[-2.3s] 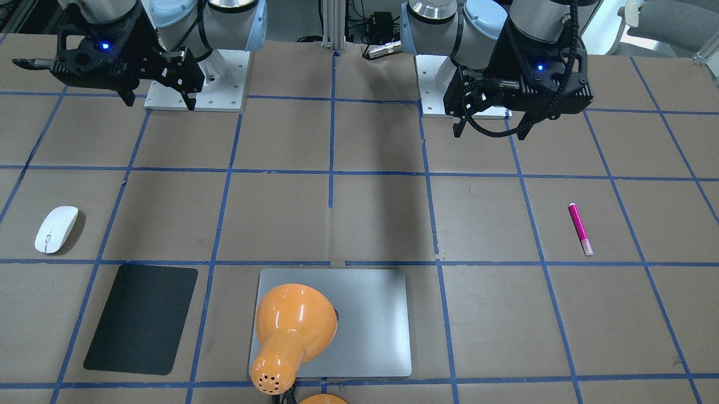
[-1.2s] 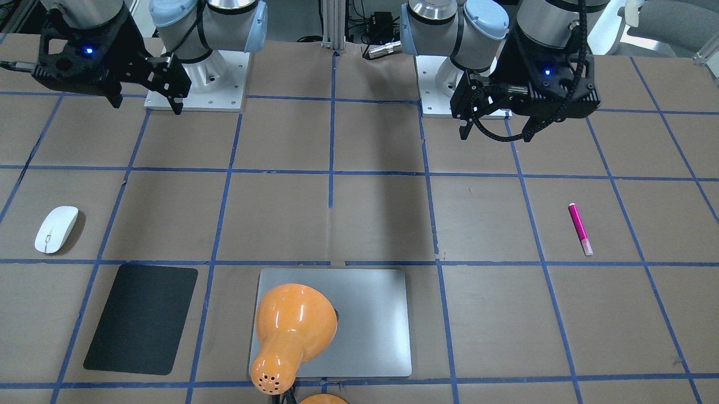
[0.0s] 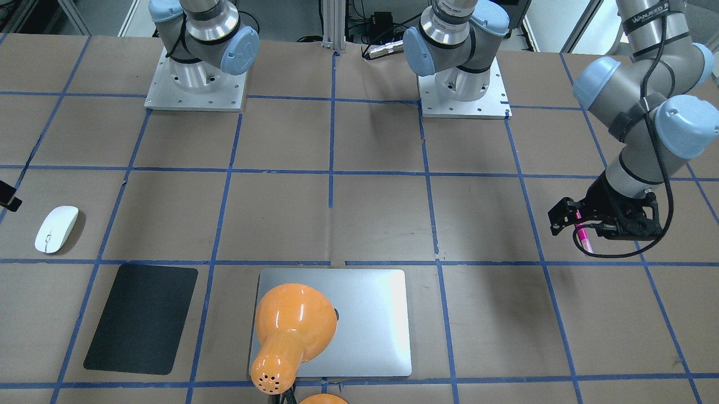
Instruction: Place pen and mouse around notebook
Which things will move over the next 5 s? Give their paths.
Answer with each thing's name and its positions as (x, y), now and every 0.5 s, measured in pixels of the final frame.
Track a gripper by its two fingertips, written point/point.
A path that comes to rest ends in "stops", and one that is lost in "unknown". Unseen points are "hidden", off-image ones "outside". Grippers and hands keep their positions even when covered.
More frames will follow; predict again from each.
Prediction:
pink pen: (580, 229) (580, 229) (580, 229) (576, 228) (561, 226) (546, 224) (501, 221) (421, 215) (358, 207) (343, 209) (328, 211)
robot's left gripper: (593, 233)/(552, 232) (595, 242)/(558, 241) (594, 248)/(559, 247) (579, 250)/(569, 250) (579, 250)/(572, 250) (572, 247)/(566, 249) (525, 240)/(520, 244) (436, 228)/(432, 234) (369, 208)/(367, 214) (347, 206)/(345, 212) (347, 206)/(344, 220)
robot's right gripper: (13, 204)/outside (28, 229)/outside (52, 235)/(10, 229) (62, 233)/(23, 228) (64, 230)/(26, 225) (67, 230)/(29, 225) (69, 231)/(31, 227) (70, 232)/(33, 228) (70, 234)/(37, 230) (65, 234)/(41, 231) (55, 234)/(30, 231)

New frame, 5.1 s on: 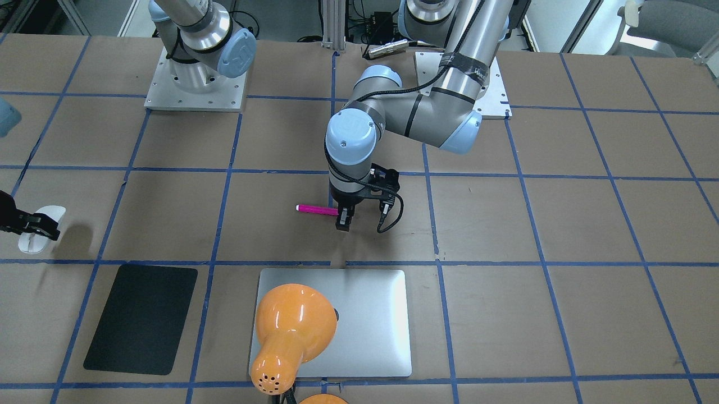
white computer mouse: (42, 229) (56, 256) (71, 282) (89, 301) (111, 312) (133, 322) stops
robot's left gripper: (350, 204)/(345, 225) (388, 212)/(366, 243) (443, 216)/(396, 228) (463, 167)/(408, 162) (491, 148)/(433, 140) (518, 148)/(460, 141) stops
robot's right gripper: (53, 234)/(27, 232) (59, 249)/(28, 248) (84, 280)/(51, 280) (109, 314)/(76, 311) (136, 326)/(107, 323) (144, 328)/(116, 325) (147, 326)/(119, 324) (151, 327)/(105, 324) (146, 276)/(93, 273) (178, 171)/(123, 164) (182, 134)/(127, 126)

